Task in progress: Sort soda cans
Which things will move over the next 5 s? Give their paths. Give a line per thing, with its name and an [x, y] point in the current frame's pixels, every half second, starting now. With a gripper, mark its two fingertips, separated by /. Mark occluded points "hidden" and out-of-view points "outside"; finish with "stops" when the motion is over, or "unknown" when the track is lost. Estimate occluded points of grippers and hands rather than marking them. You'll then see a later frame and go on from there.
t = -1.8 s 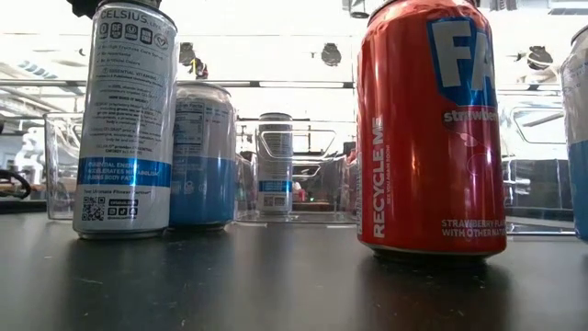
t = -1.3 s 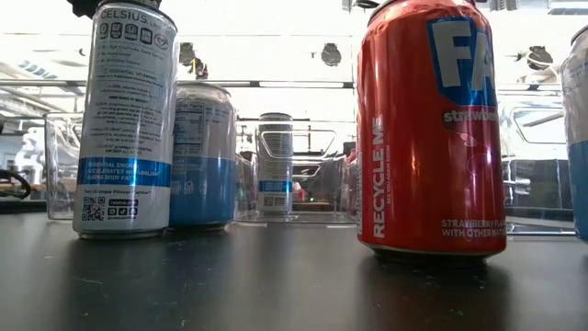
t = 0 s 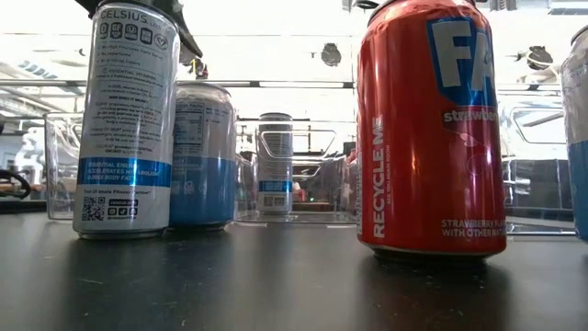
red soda can: hidden hidden hidden hidden hidden hidden hidden [162, 107] [176, 92] hidden hidden
robot's left gripper: [178, 86]/[204, 57] [155, 121]/[189, 109] [156, 152]/[191, 146] [158, 130]/[192, 126] [152, 152]/[186, 154] [148, 167]/[181, 172] [150, 165]/[178, 169] [170, 101]/[196, 93] [169, 92]/[199, 80] [186, 136]/[221, 132] [190, 159]/[226, 160]

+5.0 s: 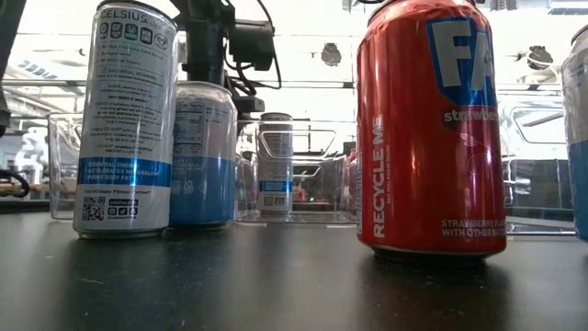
robot's left gripper: [190, 159]/[226, 160] [190, 159]/[227, 160] [192, 158]/[230, 159] [189, 154]/[233, 155] [189, 111]/[230, 100] [179, 97]/[219, 85] stops
robot's right gripper: [402, 119]/[418, 122] [405, 120]/[420, 123] [404, 120]/[421, 123] [399, 118]/[416, 122] [371, 139]/[388, 146] [355, 155]/[373, 160] [359, 123]/[377, 132] [355, 121]/[375, 129] [361, 125]/[388, 129] [356, 146]/[384, 148] [349, 162]/[376, 163]

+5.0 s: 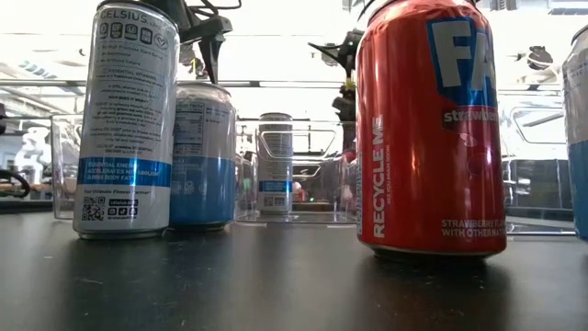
red strawberry Fanta can: hidden hidden hidden hidden hidden hidden [311, 0] [285, 20] [272, 60] [270, 112] [269, 142]
robot's left gripper: [176, 98]/[216, 87] [176, 97]/[216, 87] [176, 97]/[216, 87] [176, 97]/[216, 86] [172, 99]/[211, 88] [177, 97]/[207, 89] [171, 98]/[194, 92] [163, 99]/[180, 95] stops
robot's right gripper: [348, 164]/[375, 164] [351, 152]/[378, 154] [351, 163]/[378, 166] [359, 186]/[379, 185] [368, 146]/[385, 148] [382, 34]/[390, 55] outside outside/[307, 30] [248, 108]/[289, 130] [240, 139]/[292, 157] [237, 98]/[295, 132]

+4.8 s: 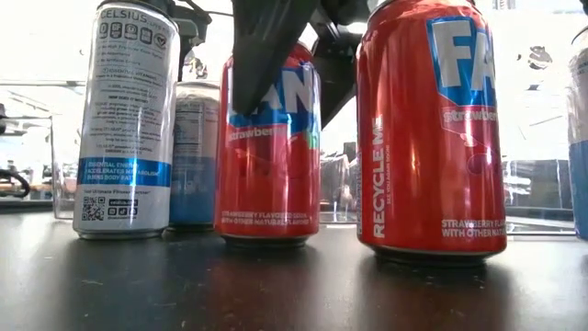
clear plastic bin: [510, 168] [510, 168] [510, 168] [510, 168] [510, 168] [510, 168] [510, 168] [510, 168] [510, 168] [510, 168] [492, 169]
robot's left gripper: [161, 99]/[177, 96] [161, 99]/[178, 96] [161, 99]/[178, 95] [163, 99]/[181, 95] [179, 97]/[200, 90] [191, 94]/[214, 85] [196, 93]/[220, 83] stops
robot's right gripper: [240, 133]/[298, 157] [242, 34]/[293, 79] [325, 32]/[356, 53] [359, 51]/[381, 55] [410, 84]/[431, 93] [428, 134]/[440, 143] [444, 152]/[444, 158] [440, 156]/[437, 164] [442, 181]/[436, 186] stops

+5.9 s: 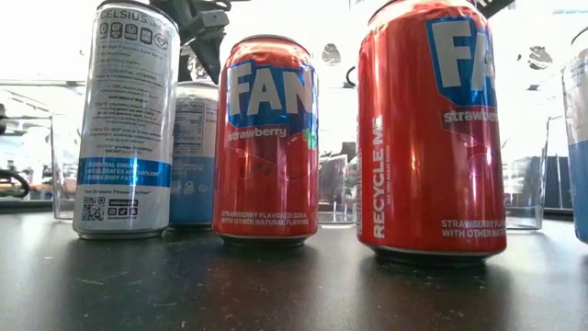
robot's left gripper: [195, 94]/[220, 85] [205, 90]/[231, 79] [208, 89]/[234, 77] [208, 89]/[234, 77] [208, 89]/[234, 77] [208, 89]/[234, 77] [208, 89]/[234, 77] [208, 89]/[234, 77] [211, 90]/[233, 74] [213, 89]/[236, 73] [224, 84]/[247, 65]
robot's right gripper: [429, 184]/[429, 185] [421, 184]/[421, 184] [420, 184]/[420, 183] [420, 183]/[420, 183] [421, 184]/[421, 184] [422, 184]/[422, 184] [427, 185]/[424, 184] [422, 149]/[420, 150] [438, 70]/[452, 78] [436, 71]/[453, 87] [423, 87]/[438, 100]

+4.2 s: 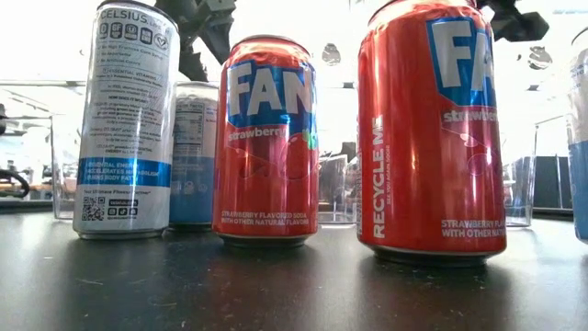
robot's left gripper: [210, 90]/[233, 74] [219, 87]/[242, 69] [224, 83]/[246, 67] [212, 46]/[228, 13] [158, 28]/outside [168, 23]/outside [181, 21]/outside [181, 20]/outside [160, 2]/outside [113, 21]/outside [108, 28]/outside
robot's right gripper: [448, 57]/[465, 70] [429, 77]/[446, 92] [420, 97]/[434, 107] [417, 116]/[430, 123] [416, 125]/[428, 130] [411, 123]/[423, 128] [411, 115]/[423, 123] [445, 23]/[450, 41] outside/[524, 17] outside/[537, 6] outside

